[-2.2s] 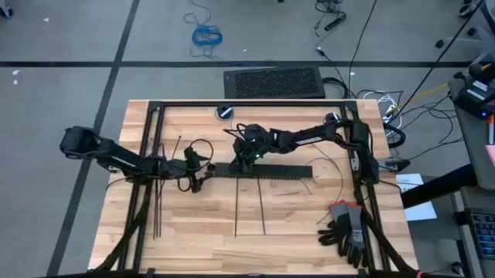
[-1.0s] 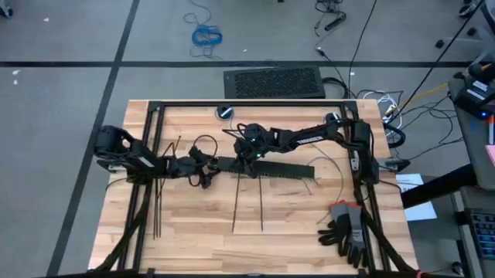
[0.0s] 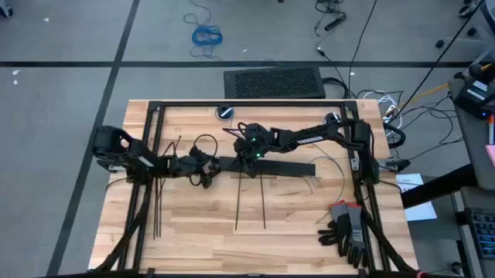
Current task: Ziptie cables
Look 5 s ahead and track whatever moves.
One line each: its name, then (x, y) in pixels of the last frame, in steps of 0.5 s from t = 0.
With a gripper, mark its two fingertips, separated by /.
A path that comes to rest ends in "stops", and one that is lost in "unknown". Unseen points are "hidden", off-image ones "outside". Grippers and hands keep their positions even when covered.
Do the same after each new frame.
black zip tie: (238, 200) (246, 203) (253, 206) (256, 208) (256, 208) (256, 208) (255, 207) (256, 207) (257, 206) stops
black zip tie: (263, 201) (270, 202) (278, 204) (281, 205) (281, 205) (281, 204) (280, 204) (280, 204) (282, 202) stops
left gripper: (220, 159)/(222, 171) (221, 162)/(224, 175) (223, 166)/(226, 179) (224, 167)/(227, 181) (225, 165)/(227, 180) (227, 164)/(229, 179) (231, 166)/(232, 178) stops

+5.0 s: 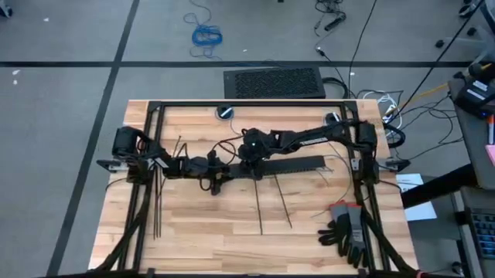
black slotted cable duct: (272, 167) (269, 166) (269, 164) (269, 162) (268, 161) (268, 161) (268, 161) (268, 160) stops
black zip tie: (258, 204) (258, 204) (260, 202) (260, 199) (260, 198) (260, 199) (258, 198) (255, 196) (252, 195) stops
black zip tie: (283, 200) (282, 199) (284, 196) (284, 193) (284, 193) (283, 193) (281, 192) (279, 192) (276, 192) stops
left gripper: (234, 166)/(234, 178) (233, 165)/(234, 178) (233, 165)/(234, 178) (233, 164)/(234, 176) (233, 164)/(234, 175) (230, 163)/(232, 175) (224, 161)/(226, 175) (216, 159)/(220, 173) (215, 153)/(219, 168) (221, 149)/(224, 164) (225, 152)/(228, 164)
right gripper: (240, 164)/(242, 175) (236, 164)/(238, 175) (235, 164)/(237, 174) (231, 162)/(234, 172) (229, 162)/(232, 171) (229, 162)/(232, 171) (228, 161)/(232, 170) (229, 159)/(233, 168) (234, 158)/(237, 167) stops

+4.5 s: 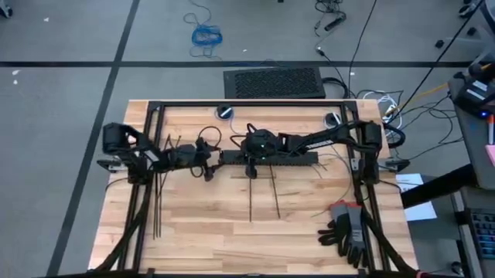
black slotted cable duct: (269, 158) (269, 157) (269, 153) (267, 151) stops
black zip tie: (251, 192) (252, 192) (255, 188) (257, 186) stops
black zip tie: (275, 191) (276, 189) (279, 185) (280, 182) (282, 180) stops
thin grey cables: (328, 169) (328, 168) (328, 163) (327, 160) (327, 157) stops
right gripper: (236, 155)/(238, 164) (236, 155)/(238, 164) (237, 152)/(239, 162) (234, 152)/(236, 161) (230, 152)/(233, 161) (230, 152)/(233, 161) (230, 152)/(234, 161) (230, 152)/(233, 161) (228, 153)/(231, 161) stops

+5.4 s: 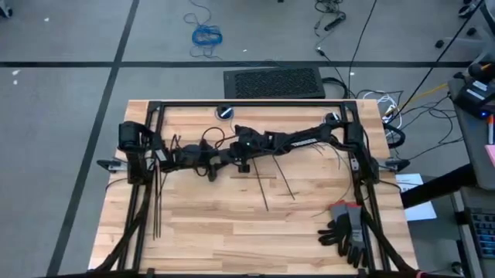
right gripper: (226, 154)/(228, 161) (233, 141)/(236, 155) (231, 151)/(234, 159) (229, 151)/(231, 160) (228, 151)/(230, 160) (226, 151)/(229, 160) (225, 152)/(228, 161) (225, 152)/(228, 161) (226, 152)/(229, 161) (224, 149)/(228, 159) (223, 137)/(224, 150)

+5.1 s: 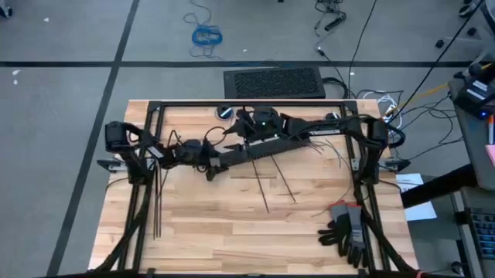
left gripper: (225, 154)/(229, 168) (206, 137)/(211, 152) (187, 120)/(193, 135) (176, 120)/(183, 134) (182, 125)/(188, 138) (189, 131)/(194, 144) stops
right gripper: (223, 134)/(224, 148) (254, 124)/(258, 142) (286, 114)/(292, 136) (308, 118)/(306, 130) (311, 128)/(309, 139) (313, 127)/(309, 138) (310, 134)/(309, 145) (309, 137)/(308, 149) (307, 143)/(306, 154) stops

